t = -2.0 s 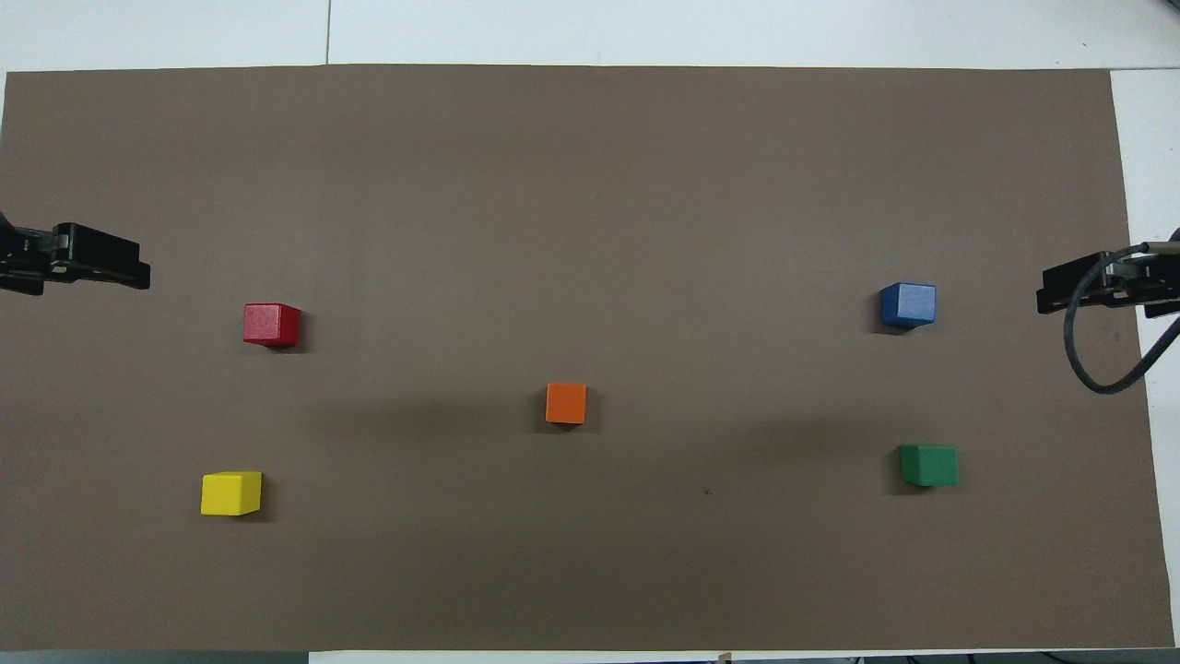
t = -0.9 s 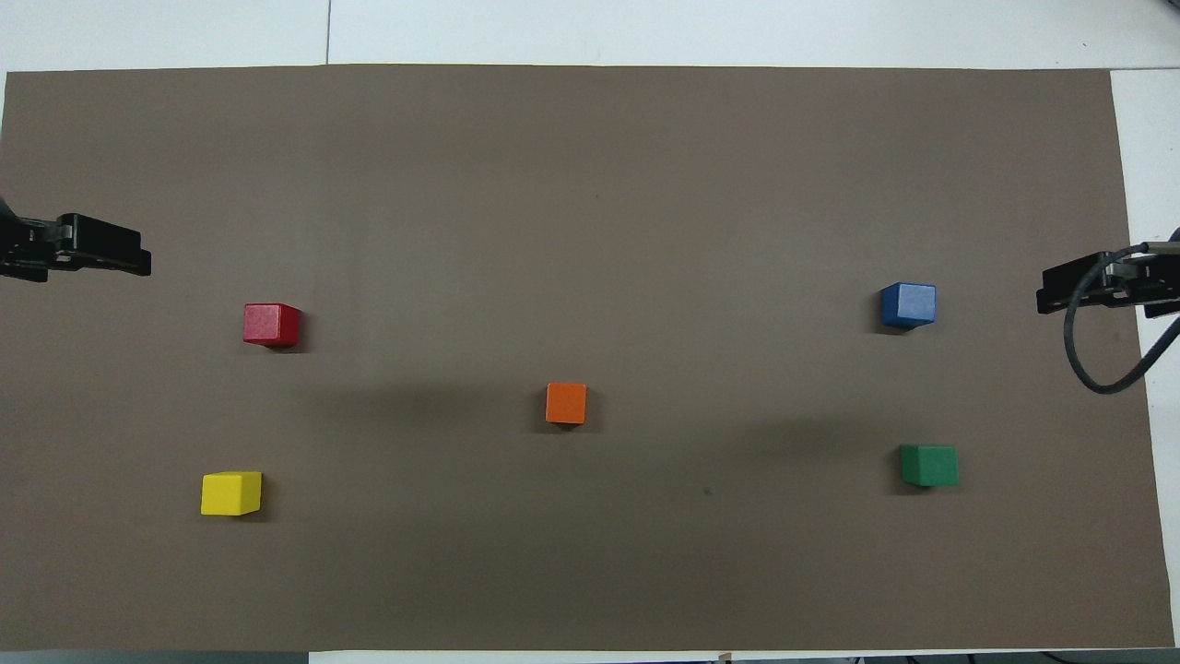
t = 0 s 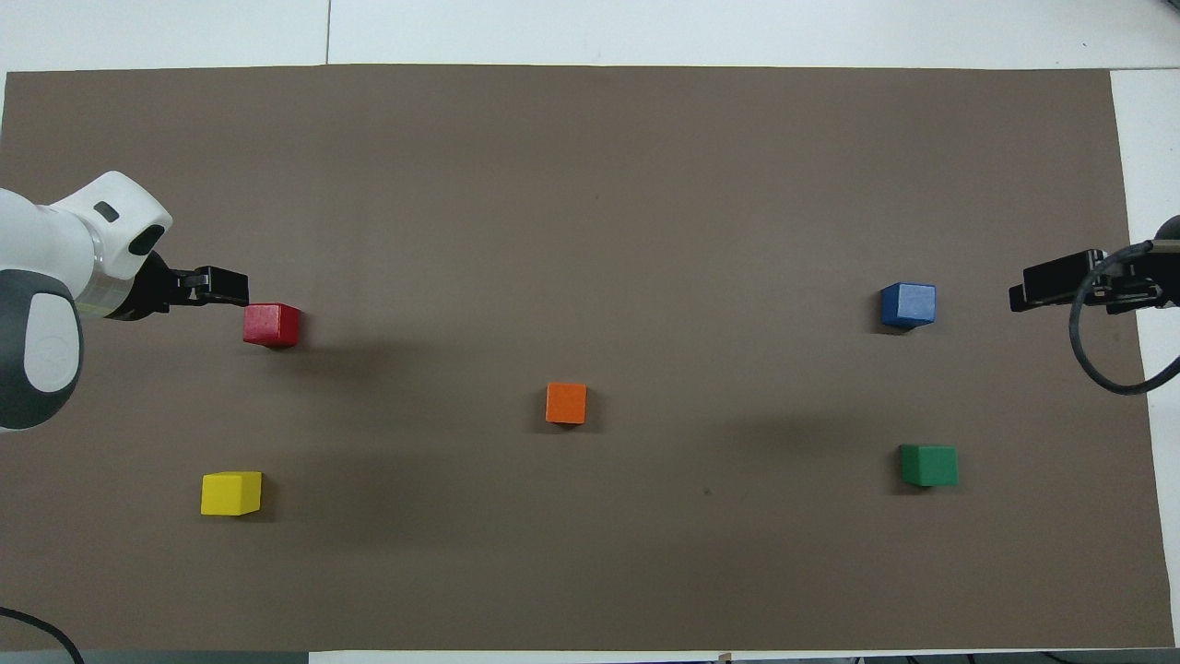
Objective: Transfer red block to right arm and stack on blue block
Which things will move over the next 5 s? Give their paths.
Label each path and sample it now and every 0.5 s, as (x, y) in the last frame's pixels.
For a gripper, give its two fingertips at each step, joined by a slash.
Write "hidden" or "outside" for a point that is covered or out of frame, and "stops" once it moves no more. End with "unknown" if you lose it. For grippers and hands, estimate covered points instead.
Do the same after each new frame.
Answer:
red block: (271, 325) (271, 325) (271, 325) (272, 325) (247, 311) (281, 304) (353, 310) (448, 319) (542, 303) (566, 308) (583, 318)
robot's left gripper: (243, 293)/(169, 300) (271, 307)/(203, 313) (294, 320)/(229, 324) (311, 326)/(262, 330) (268, 303)/(232, 317) (301, 286)/(279, 327) (383, 278)/(374, 336) (470, 290)/(466, 349) (564, 271)/(573, 329) (585, 278)/(599, 332) (598, 289)/(614, 342)
robot's right gripper: (1109, 302)/(1018, 299) (1027, 294)/(970, 295) (905, 272)/(904, 260) (828, 312)/(870, 306) (766, 337)/(830, 322) (714, 347)/(771, 331) (683, 333)/(739, 316) (650, 333)/(706, 318) (609, 336)/(660, 321) (596, 336)/(643, 322) (573, 338)/(617, 325)

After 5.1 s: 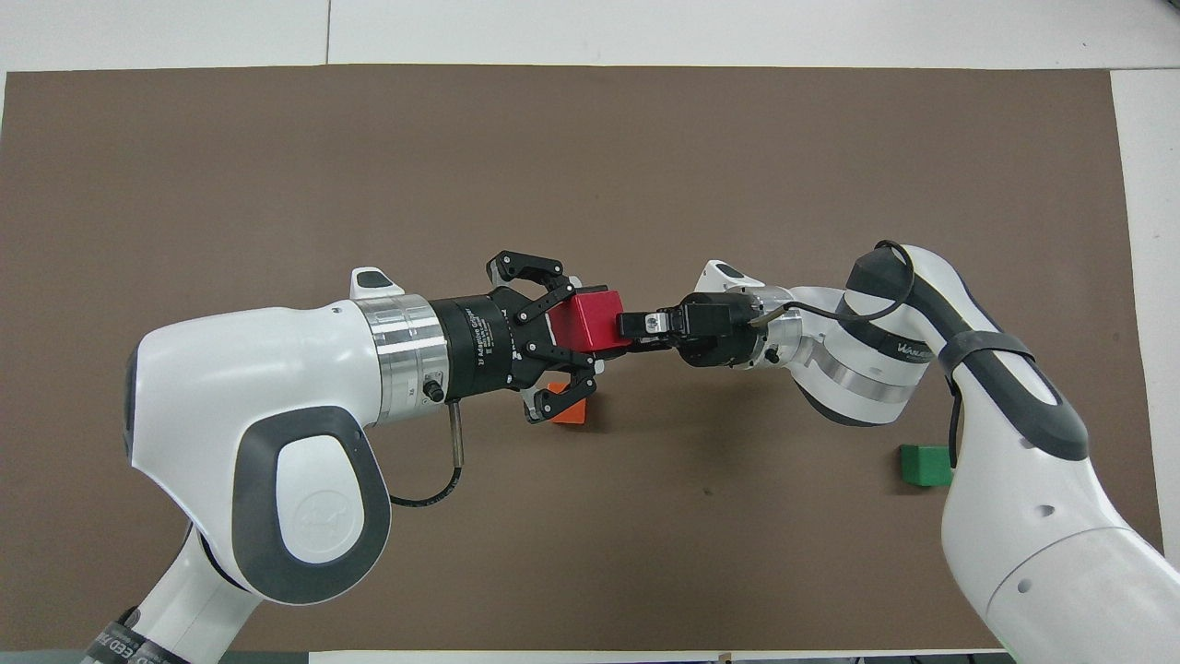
red block: (588, 321) (587, 323) (583, 323) (583, 323) (583, 322) (582, 319) (589, 294) (654, 263) (790, 250) (921, 257) (961, 270)
robot's left gripper: (602, 291)/(617, 344) (602, 293)/(618, 345) (595, 292)/(611, 343) (596, 291)/(611, 342) (576, 263)/(604, 355) (463, 233)/(488, 323) (320, 260)/(306, 350) (250, 333)/(176, 361) (179, 332)/(86, 335) (169, 330)/(73, 332) (166, 324)/(71, 326)
robot's right gripper: (572, 337)/(617, 324) (558, 337)/(600, 325) (558, 328)/(585, 321) (558, 328)/(585, 320) (554, 325)/(577, 318) (554, 319)/(575, 312) (559, 294)/(575, 284) (616, 266)/(618, 247) (768, 260)/(757, 240) (949, 258)/(909, 248) (972, 267)/(928, 260)

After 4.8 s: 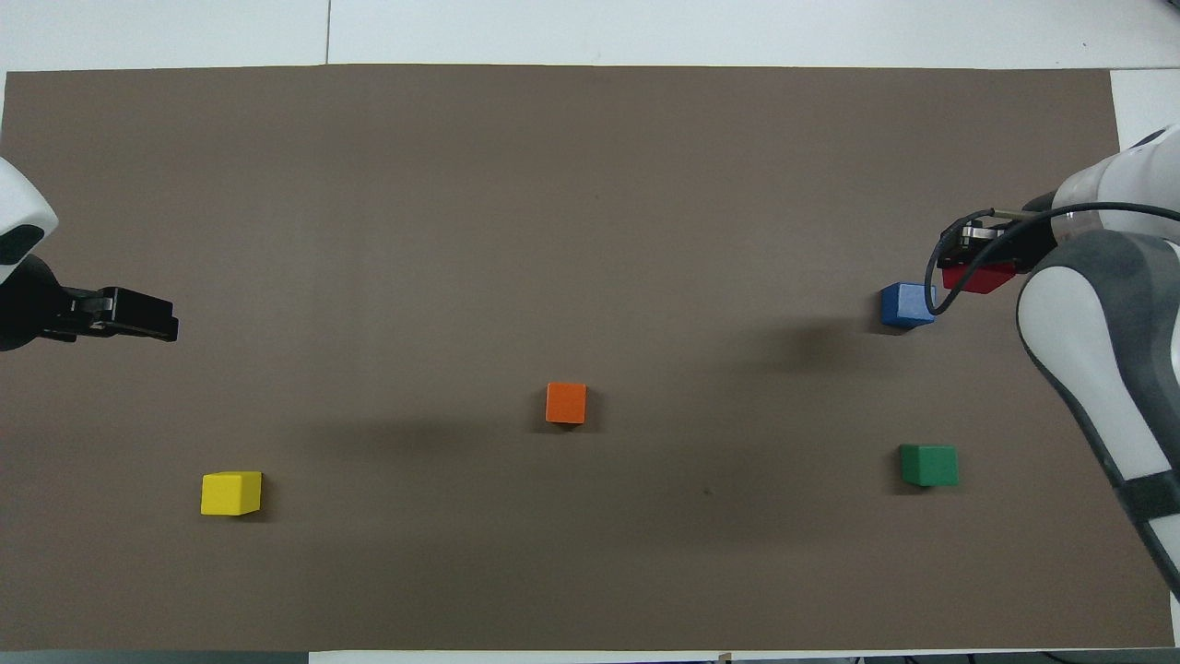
red block: (979, 266) (945, 274) (933, 284) (932, 292) stops
robot's left gripper: (170, 326)/(75, 328) (161, 315)/(66, 317) (156, 307)/(58, 308) (154, 305)/(56, 307) (163, 305)/(65, 305) (151, 303)/(52, 304) stops
robot's right gripper: (991, 266)/(945, 258) (956, 270)/(915, 262) (948, 282)/(908, 273) (948, 287)/(909, 279) (944, 294)/(905, 286) (944, 295)/(904, 288) (953, 298)/(898, 289) (957, 300)/(896, 290) (956, 298)/(895, 288) (956, 295)/(894, 285) (964, 288)/(900, 277)

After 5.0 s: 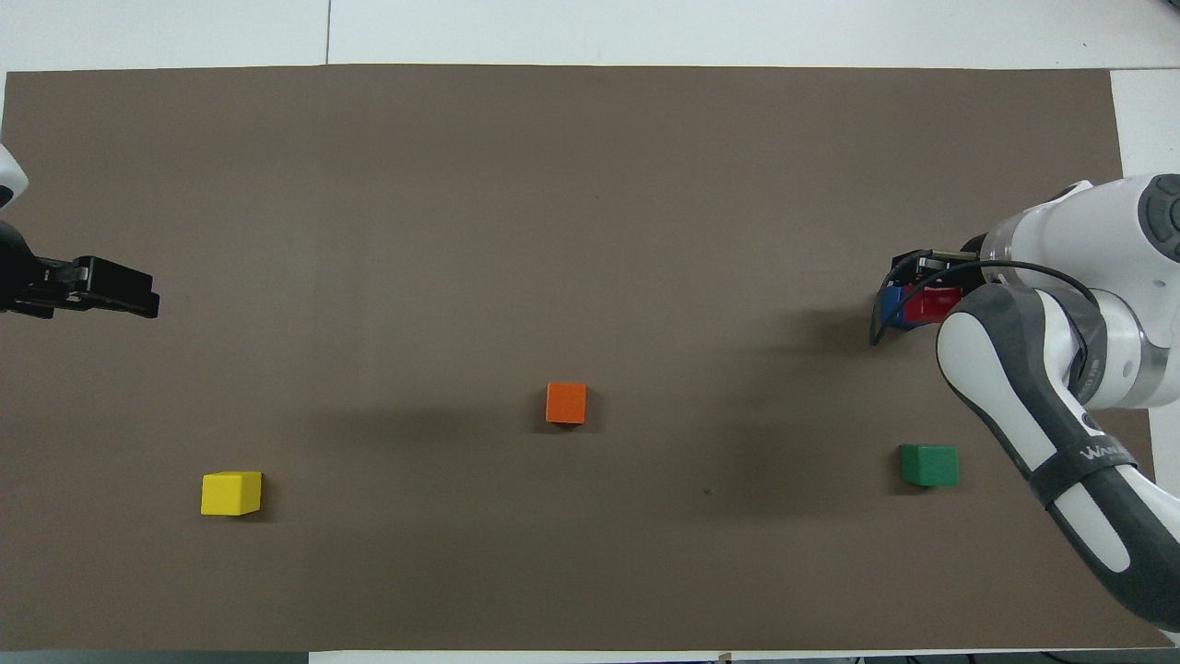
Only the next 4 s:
robot's right gripper: (964, 287)/(901, 277) (1021, 256)/(941, 243) (1090, 267)/(997, 254) (1137, 308)/(1036, 301) (1146, 314)/(1042, 307) (1150, 317)/(1045, 311) (1149, 323)/(1045, 317) (1138, 323)/(1036, 317) (1136, 323)/(1034, 317)

